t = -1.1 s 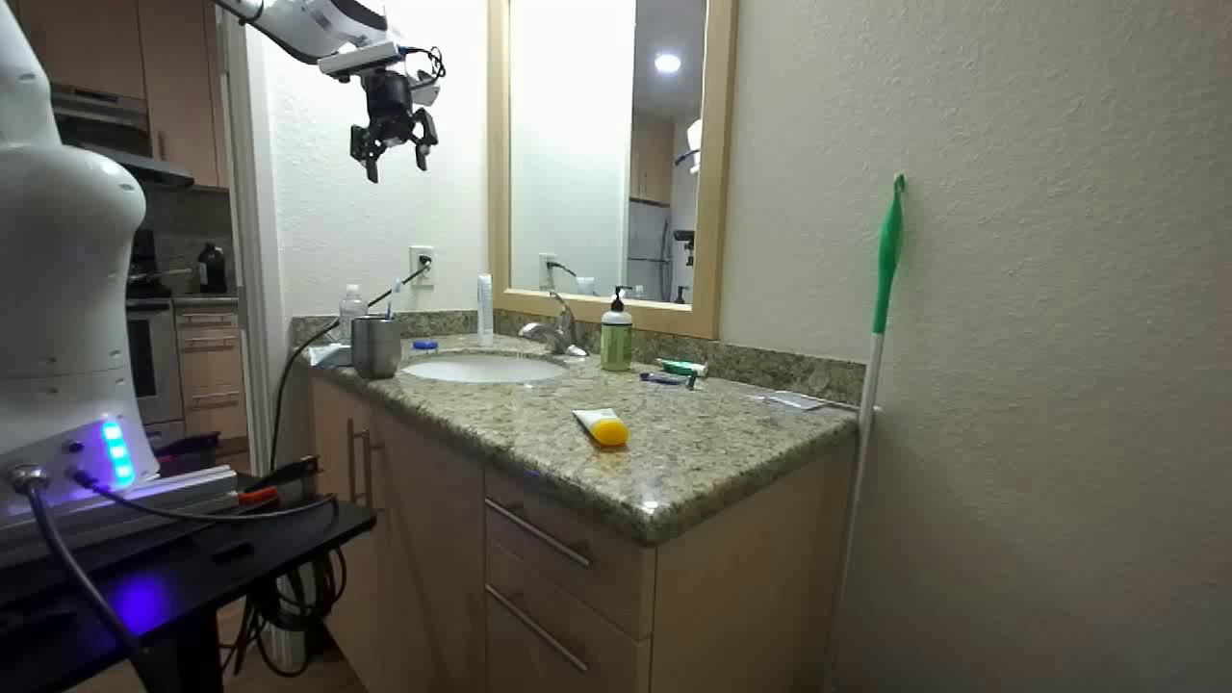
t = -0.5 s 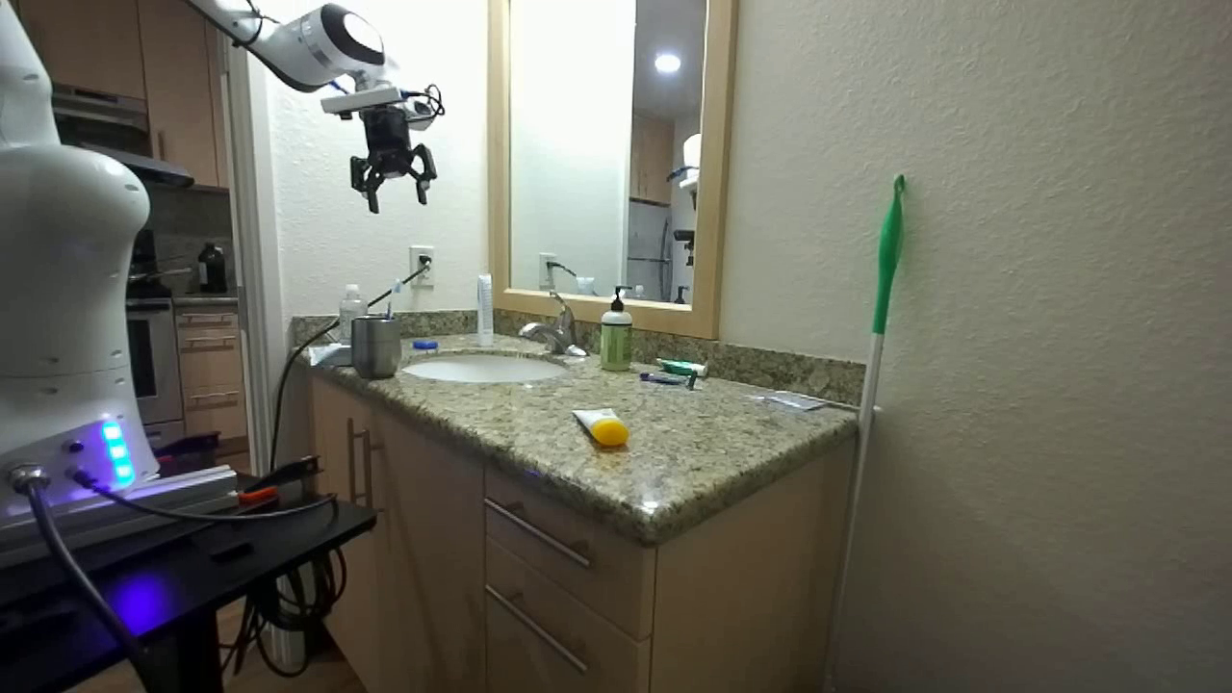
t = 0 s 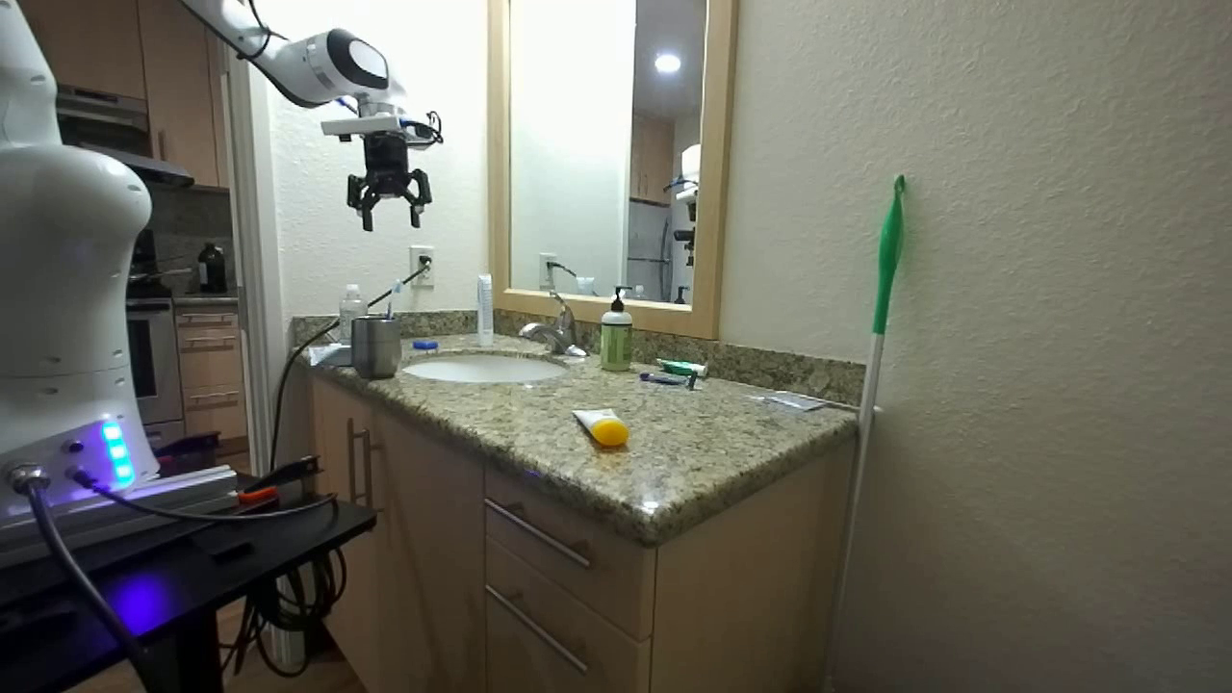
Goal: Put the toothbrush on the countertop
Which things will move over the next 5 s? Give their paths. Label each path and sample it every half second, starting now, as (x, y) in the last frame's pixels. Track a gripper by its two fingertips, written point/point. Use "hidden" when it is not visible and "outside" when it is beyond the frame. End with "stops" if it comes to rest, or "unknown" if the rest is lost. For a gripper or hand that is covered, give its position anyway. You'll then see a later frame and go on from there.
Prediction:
purple toothbrush: (383, 327) (383, 327) (383, 327) (383, 327) (383, 327) (385, 328) (392, 307) (408, 234) (453, 192) (512, 171) (587, 180)
gripper: (416, 229)/(373, 232) (418, 275)/(378, 272) (418, 281)/(377, 277) (419, 294)/(378, 291) (411, 300)/(387, 298) (400, 304)/(397, 304) (405, 282)/(402, 282) (406, 200)/(404, 201) (465, 130)/(463, 132) (483, 131)/(481, 132) (587, 129)/(585, 131)

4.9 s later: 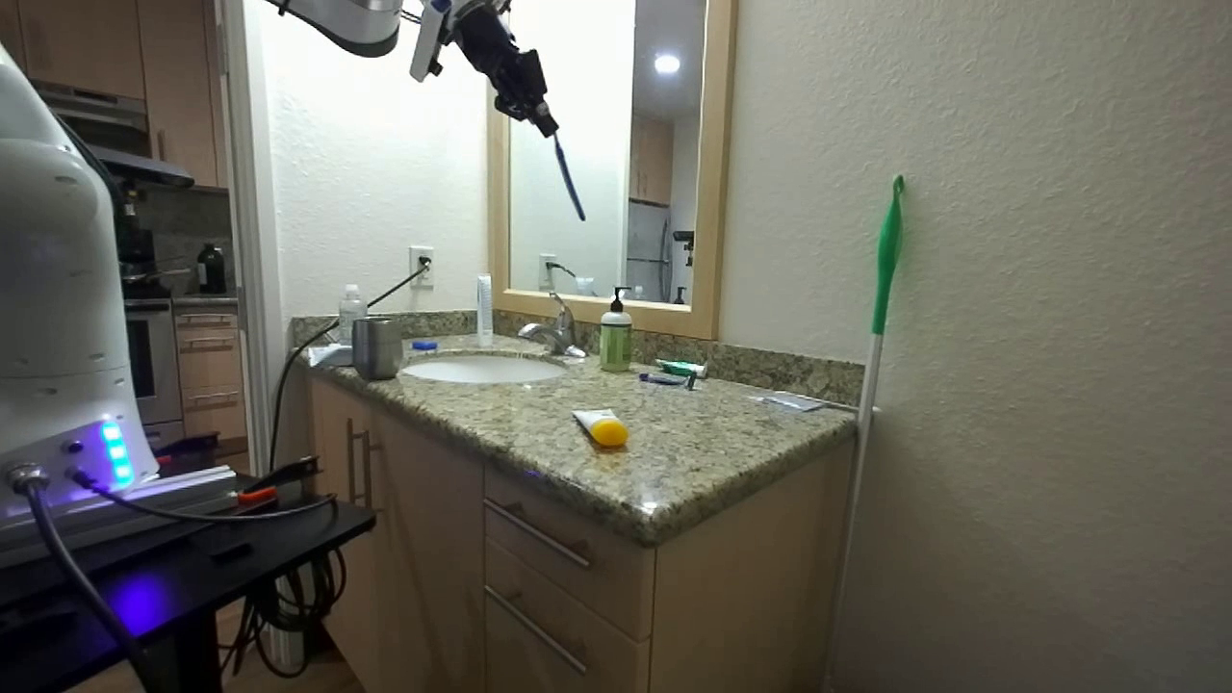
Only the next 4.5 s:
purple toothbrush: (566, 171) (641, 202) (645, 194) (650, 225) (660, 295) (648, 328) (642, 354) (656, 394) (685, 380) (708, 370)
gripper: (557, 130)/(555, 132) (636, 162)/(635, 164) (646, 170)/(646, 170) (636, 187)/(636, 187) (668, 278)/(670, 277) (667, 305)/(669, 304) (646, 358)/(649, 356) (663, 396)/(666, 395) (701, 377)/(705, 376) (714, 371)/(717, 370)

